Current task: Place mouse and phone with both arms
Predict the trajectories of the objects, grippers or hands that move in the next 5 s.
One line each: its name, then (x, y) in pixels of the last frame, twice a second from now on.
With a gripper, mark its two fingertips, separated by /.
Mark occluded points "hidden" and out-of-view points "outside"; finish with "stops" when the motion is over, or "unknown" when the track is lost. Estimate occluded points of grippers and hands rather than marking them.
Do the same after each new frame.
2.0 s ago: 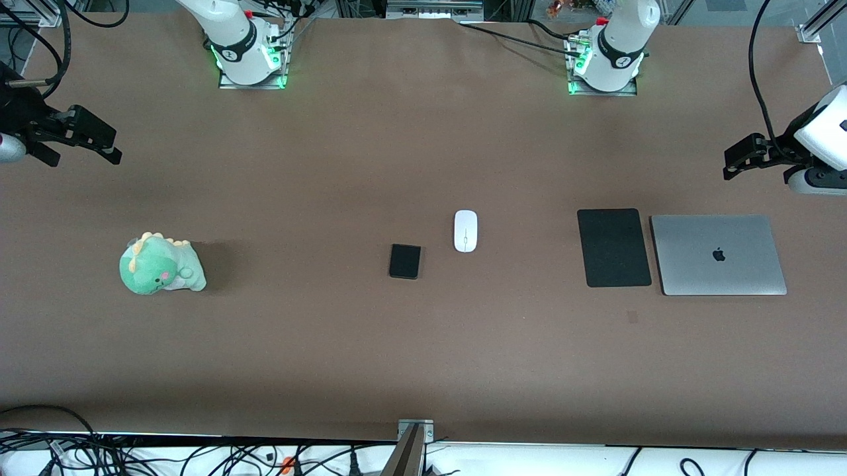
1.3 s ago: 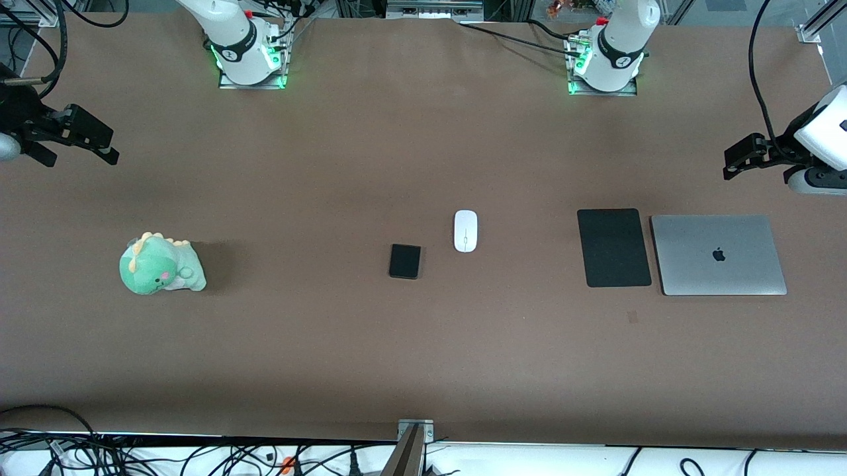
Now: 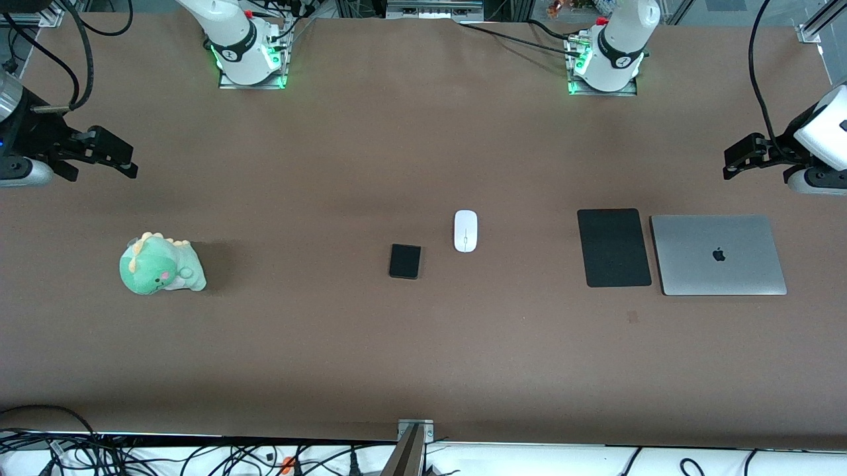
robot's left gripper: (727, 174)/(783, 176) (727, 173)/(783, 176) (727, 173)/(783, 176) (727, 173)/(783, 176) (714, 167)/(767, 171) (606, 178)/(648, 192) (495, 230)/(532, 245) (447, 234)/(482, 240) (445, 234)/(478, 239) (445, 234)/(466, 236) (504, 230)/(530, 230)
robot's right gripper: (79, 176)/(133, 174) (88, 178)/(142, 174) (88, 178)/(142, 174) (88, 178)/(142, 174) (102, 186)/(155, 182) (119, 199)/(171, 194) (133, 213)/(182, 209) (169, 228)/(215, 221) (196, 249)/(239, 242) (234, 252)/(274, 249) (295, 260)/(333, 263)

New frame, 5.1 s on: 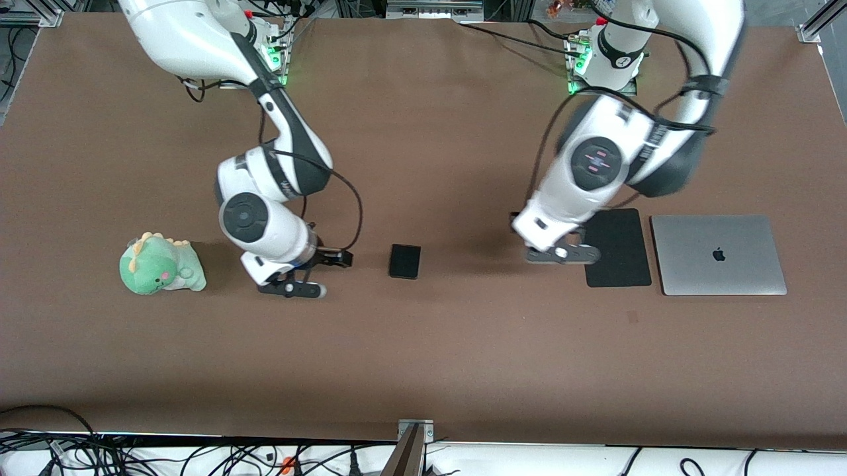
small black phone: (405, 260) (405, 260) (405, 260) (405, 260) (405, 260) (403, 261) (390, 267) (334, 284) (274, 290) (260, 290) (252, 291)
robot's left gripper: (524, 233)/(551, 233) (604, 252)/(628, 251) (605, 253)/(626, 253) (606, 256)/(639, 257) (656, 238)/(701, 241) (714, 207)/(767, 212) (731, 188)/(787, 197) (741, 177)/(796, 183) (747, 171)/(803, 174) (739, 170)/(795, 173) (739, 170)/(796, 173)
robot's right gripper: (307, 260)/(344, 264) (361, 251)/(396, 258) (382, 255)/(415, 265) (389, 257)/(422, 267) (386, 259)/(419, 268) (389, 258)/(420, 266) (383, 264)/(411, 271) (315, 280)/(346, 285) (253, 290)/(283, 291) (244, 289)/(273, 290) (235, 291)/(264, 292)

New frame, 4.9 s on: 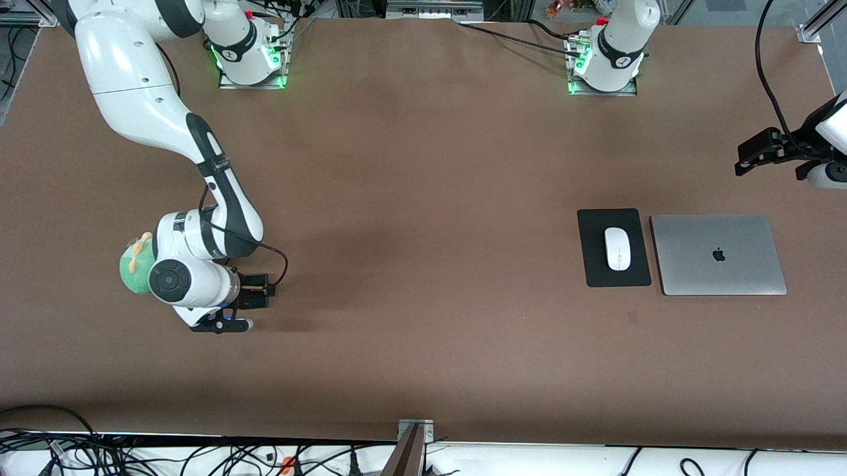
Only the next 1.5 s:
robot's right gripper: (237, 291)/(266, 291) (230, 292)/(265, 293) (195, 296)/(236, 298) (138, 230)/(185, 234)

